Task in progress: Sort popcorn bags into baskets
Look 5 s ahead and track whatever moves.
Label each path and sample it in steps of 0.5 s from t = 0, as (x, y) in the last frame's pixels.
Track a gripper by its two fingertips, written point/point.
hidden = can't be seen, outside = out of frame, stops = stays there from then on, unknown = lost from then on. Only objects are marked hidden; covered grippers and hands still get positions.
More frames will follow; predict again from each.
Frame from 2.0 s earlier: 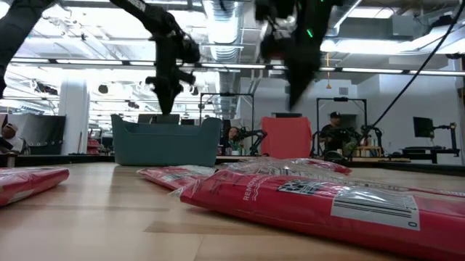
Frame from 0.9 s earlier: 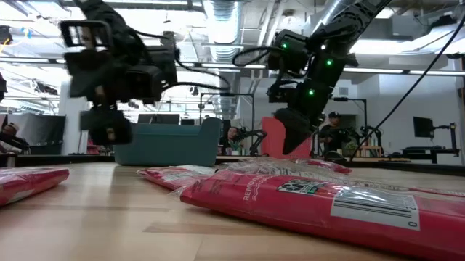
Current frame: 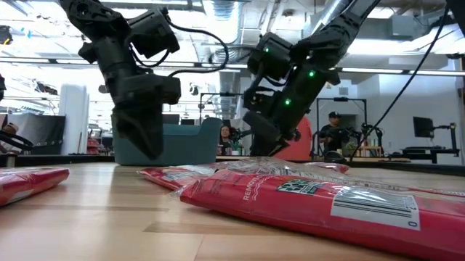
red popcorn bag: (237, 167) (234, 167) (230, 167) (222, 167) (212, 167) (209, 167) (209, 167) (194, 163) (186, 158) (190, 128) (185, 55)
robot's left gripper: (159, 157)/(163, 152) (164, 167)/(175, 155) (166, 166)/(179, 149) (178, 174)/(191, 157) (182, 173)/(196, 154) (187, 170)/(200, 150) (184, 172)/(198, 154) (184, 173)/(198, 154) (187, 168)/(193, 161) (196, 124)/(197, 122) (181, 53)/(181, 52)
robot's right gripper: (248, 164)/(253, 164) (241, 160)/(247, 161) (231, 140)/(238, 143) (245, 161)/(253, 162) (229, 160)/(237, 162) (218, 161)/(226, 164) (239, 164)/(247, 164) (224, 173)/(232, 173) (219, 171)/(227, 170) (256, 139)/(261, 137) (266, 113)/(271, 111)

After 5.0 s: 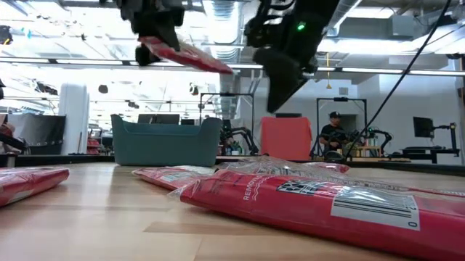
red popcorn bag: (185, 55) (173, 75) (168, 114) (171, 126) hidden hidden hidden hidden hidden hidden hidden
red popcorn bag: (311, 169) (311, 169) (311, 169) (311, 169) (311, 169) (309, 169) (305, 169) (302, 170) (283, 170) (277, 169) (267, 169)
robot's left gripper: (181, 53)/(181, 52) (165, 74)/(165, 73) (159, 117)/(159, 117) (164, 126)/(163, 126) (168, 127)/(164, 127) (163, 124)/(158, 125) (190, 71)/(193, 56) (195, 111)/(201, 88) (178, 146)/(191, 130) (192, 175)/(207, 157) (193, 182)/(208, 163)
robot's right gripper: (266, 113)/(271, 111) (269, 120)/(273, 118) (269, 121)/(274, 118) (269, 121)/(274, 118) (269, 121)/(274, 118) (277, 123)/(282, 120) (315, 161)/(321, 157) (305, 165)/(312, 162) (247, 149)/(255, 150) (291, 160)/(299, 158) (256, 158)/(264, 159)

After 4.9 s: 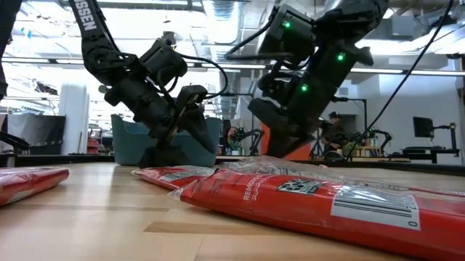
red popcorn bag: (267, 169) (266, 169) (246, 166) (237, 164) (230, 162) (227, 159) (237, 103) (215, 70) (194, 95) (173, 120) (162, 129)
robot's left gripper: (193, 182)/(209, 163) (193, 182)/(209, 163) (194, 181)/(210, 162) (194, 181)/(210, 163) (199, 178)/(209, 167) (207, 158)/(208, 157) (218, 94)/(218, 93) (194, 63)/(194, 63) (173, 75)/(173, 75) (163, 123)/(163, 122) (159, 131)/(161, 129)
robot's right gripper: (264, 157)/(271, 157) (274, 149)/(282, 148) (262, 174)/(271, 174) (244, 172)/(252, 172) (237, 165)/(246, 166) (284, 101)/(292, 102) (321, 86)/(328, 86) (322, 95)/(329, 94) stops

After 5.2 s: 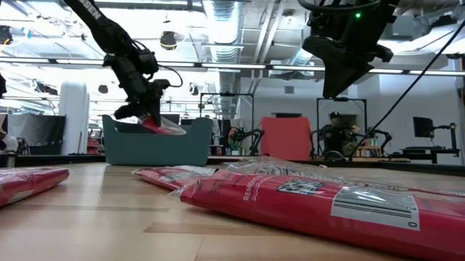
red popcorn bag: (161, 128) (153, 137) (153, 137) (153, 137) (153, 137) hidden hidden hidden hidden hidden hidden
red popcorn bag: (183, 178) (183, 178) (183, 178) (183, 178) (183, 178) (171, 178) (162, 176) (164, 173) (168, 172) (173, 171) (173, 171)
robot's left gripper: (157, 127)/(160, 125) (141, 123)/(149, 119) (139, 95)/(144, 84) (127, 145)/(134, 133) (127, 163)/(138, 145) (129, 180)/(146, 152) (123, 188)/(142, 161) (121, 190)/(140, 163) (123, 190)/(141, 164) (127, 188)/(146, 161) (130, 188)/(149, 162)
robot's right gripper: (323, 96)/(330, 95) (308, 92)/(316, 92) (252, 98)/(258, 101) (237, 165)/(244, 166) (223, 140)/(229, 143) (214, 161)/(220, 164) (181, 173)/(188, 177) (174, 151)/(181, 155) (205, 167)/(212, 166) (194, 155)/(202, 155) (234, 152)/(241, 150)

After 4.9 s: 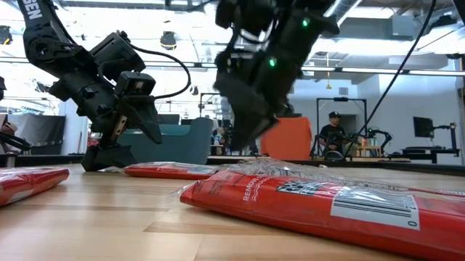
red popcorn bag: (174, 171) (168, 168) (158, 162) (166, 157) (180, 106) (184, 77) (172, 97) (160, 117) (161, 123) (161, 130) (162, 136)
robot's left gripper: (129, 188)/(149, 162) (133, 186)/(152, 159) (139, 182)/(154, 162) (157, 161)/(158, 159) (174, 98)/(174, 97) (181, 59)/(181, 59) (157, 89)/(157, 88) (155, 114)/(156, 114) (153, 117)/(160, 110) (157, 105)/(165, 96) (143, 106)/(152, 99)
robot's right gripper: (228, 147)/(235, 147) (221, 179)/(228, 177) (205, 175)/(213, 173) (233, 158)/(238, 154) (273, 121)/(276, 116) (268, 48)/(270, 48) (307, 26)/(311, 29) (305, 48)/(308, 50) (304, 50)/(308, 52) (303, 49)/(307, 51) (296, 40)/(298, 46)

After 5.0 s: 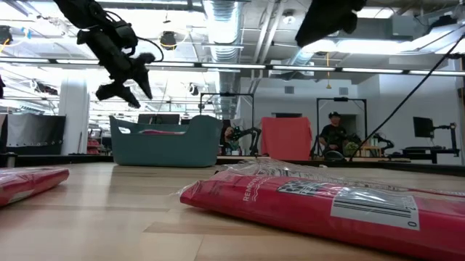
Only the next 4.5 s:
red popcorn bag: (334, 207) (334, 207) (334, 207) (334, 207) (334, 207) (332, 206) (227, 188) (217, 180) (203, 175) (192, 175)
robot's left gripper: (143, 106)/(152, 99) (156, 87)/(161, 71) (166, 103)/(169, 87) (150, 171)/(161, 140) (156, 177)/(169, 144) (162, 172)/(174, 138) (156, 178)/(170, 145) (157, 179)/(172, 147) (161, 178)/(175, 148) (162, 177)/(177, 146)
robot's right gripper: (296, 40)/(298, 46) (389, 60)/(369, 88) (396, 120)/(379, 138) (368, 163)/(359, 171) (281, 118)/(280, 130) (375, 201)/(360, 209) (257, 189)/(255, 192) (208, 158)/(211, 161) (211, 154)/(214, 157) (190, 172)/(195, 175)

